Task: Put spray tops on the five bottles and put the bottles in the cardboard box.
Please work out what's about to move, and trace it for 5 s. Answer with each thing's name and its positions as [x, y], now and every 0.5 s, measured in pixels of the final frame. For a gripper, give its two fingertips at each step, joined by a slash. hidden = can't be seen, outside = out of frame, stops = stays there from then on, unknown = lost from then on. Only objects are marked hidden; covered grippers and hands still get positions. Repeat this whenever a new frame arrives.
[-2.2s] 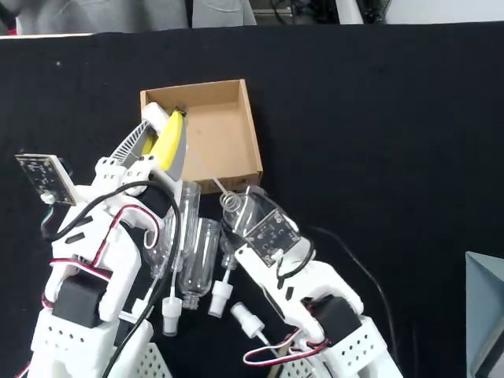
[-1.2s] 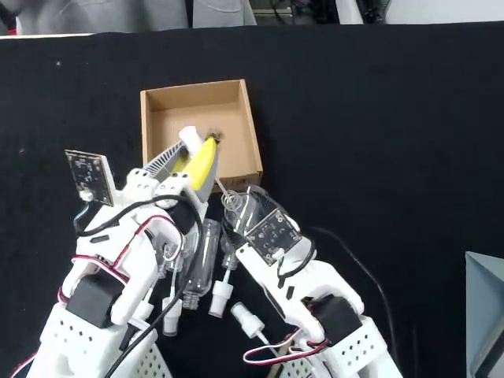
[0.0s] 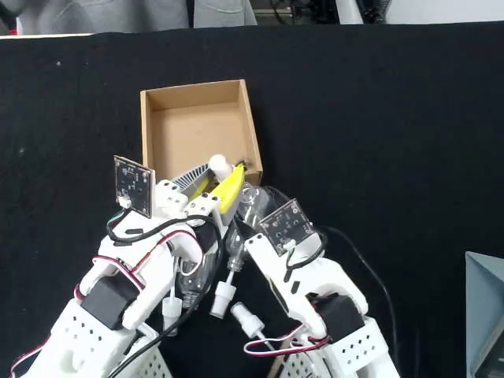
white spray top: [228, 178] [228, 178] [228, 178] [227, 180] [241, 188] [242, 190] [244, 191] [247, 192] [250, 194] [261, 197] [270, 196]
clear plastic bottle: [254, 206] [254, 206] [254, 206] [254, 206] [254, 207] [254, 207] [255, 207] [255, 207] [256, 206] [263, 204] [270, 200]
left gripper: [215, 162]/[243, 163] [215, 162]/[243, 163] [215, 162]/[243, 163] [215, 163]/[243, 165] [223, 166]/[259, 176] [203, 156]/[240, 160] [189, 149]/[226, 149] [199, 152]/[235, 156] [209, 156]/[244, 162] [221, 165]/[257, 174] [225, 172]/[260, 181]
right gripper: [233, 211]/[264, 187] [233, 211]/[264, 187] [233, 211]/[264, 187] [233, 211]/[264, 187] [233, 211]/[264, 187] [233, 211]/[264, 187] [233, 211]/[264, 186] [234, 210]/[265, 186] [234, 210]/[266, 185] [240, 205]/[272, 182] [248, 198]/[281, 178]

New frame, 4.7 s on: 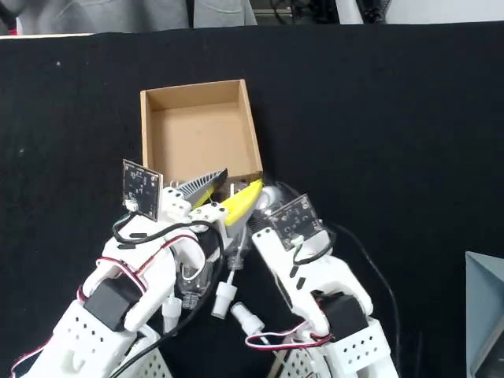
white spray top: [267, 198] [270, 196] [270, 196] [270, 197] [271, 198] [272, 197] [279, 189] [285, 176] [266, 147] [232, 123] [200, 108]
clear plastic bottle: [267, 203] [270, 200] [270, 200] [270, 200] [271, 202] [272, 201] [276, 190] [279, 171] [262, 145] [230, 128] [201, 119]
clear plastic bottle: [238, 225] [243, 224] [243, 224] [243, 224] [244, 224] [245, 224] [251, 224] stops
left gripper: [227, 169]/[262, 180] [207, 158]/[243, 164] [157, 138]/[196, 139] [121, 149]/[155, 146] [115, 171]/[136, 166] [109, 188]/[120, 183] [102, 188]/[113, 183] stops
right gripper: [244, 202]/[276, 181] [248, 198]/[281, 178] [248, 198]/[281, 178] [248, 199]/[281, 179] [249, 202]/[282, 181] [250, 202]/[284, 181] [253, 188]/[289, 167] [252, 168]/[292, 146] [234, 143]/[273, 120] [206, 127]/[241, 103] [179, 118]/[212, 95]

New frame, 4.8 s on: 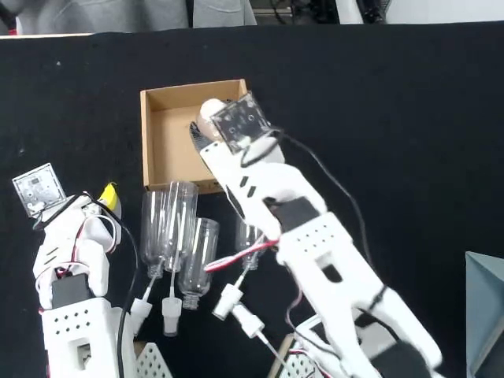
white spray top: [213, 113] [180, 100] [165, 94] [159, 90] [155, 91] [158, 89] [161, 87] [161, 87] [161, 87] [163, 85] [166, 83]
clear plastic bottle: [213, 123] [182, 113] [168, 108] [162, 105] [160, 106] [162, 106] [164, 105] [164, 105] [165, 105] [166, 104] [169, 103]
right gripper: [191, 122]/[225, 99] [159, 113]/[192, 89] [146, 104]/[178, 82] [140, 100]/[172, 80] [138, 103]/[170, 83] [143, 101]/[174, 84] [146, 99]/[177, 83] [146, 99]/[178, 83] [146, 99]/[178, 83] [147, 101]/[181, 85] [149, 104]/[185, 87]

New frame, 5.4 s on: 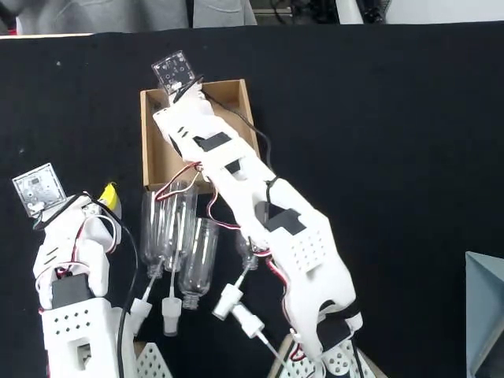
right gripper: [150, 107]/[189, 88] [157, 115]/[193, 94] [164, 123]/[198, 100] [169, 125]/[204, 105] [174, 134]/[209, 112] [180, 144]/[215, 121] [186, 155]/[223, 132] [196, 169]/[234, 147] [195, 185]/[233, 161] [189, 201]/[223, 175] [185, 219]/[216, 191]

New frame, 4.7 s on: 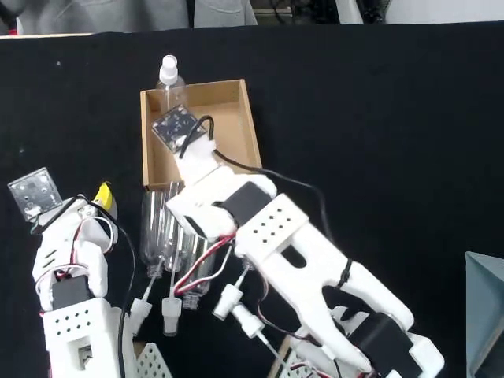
clear plastic bottle: [251, 224] [251, 224] [251, 224] [250, 225] [250, 225] [250, 225] [253, 223] [269, 214] [269, 207] [301, 198] [321, 201]
white spray top: [235, 290] [235, 290] [235, 290] [237, 291] [239, 292] [242, 293] [249, 291] [255, 289] [245, 284] [247, 285] [250, 286]
white spray top: [255, 329] [255, 329] [255, 329] [257, 331] [260, 332] [263, 333] [270, 332] stops
clear plastic bottle: [199, 261] [199, 261] [199, 261] [199, 261] [199, 261] [199, 261] [199, 261] [199, 261] [203, 262] [209, 263] [214, 265]
right gripper: [186, 208]/[220, 181] [185, 227]/[214, 197] [202, 230]/[233, 201] [212, 229]/[244, 203] [222, 228]/[254, 205] [231, 226]/[263, 206] [236, 220]/[269, 203] [252, 203]/[287, 195] [258, 189]/[290, 202] [295, 183]/[318, 208] [316, 186]/[331, 214]

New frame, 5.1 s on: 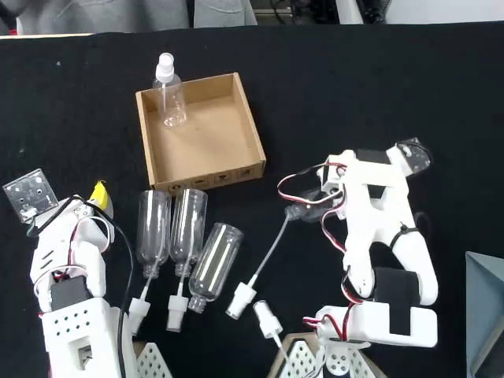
clear plastic bottle: [324, 202] [324, 202] [328, 206] [331, 209] stops
right gripper: [320, 187]/[334, 215] [320, 187]/[334, 215] [326, 178]/[342, 206] [332, 170]/[351, 198] [329, 172]/[358, 194] [329, 177]/[364, 185] [331, 184]/[367, 176] [335, 189]/[368, 172] [338, 193]/[365, 169] [333, 198]/[352, 168] [332, 205]/[343, 171]

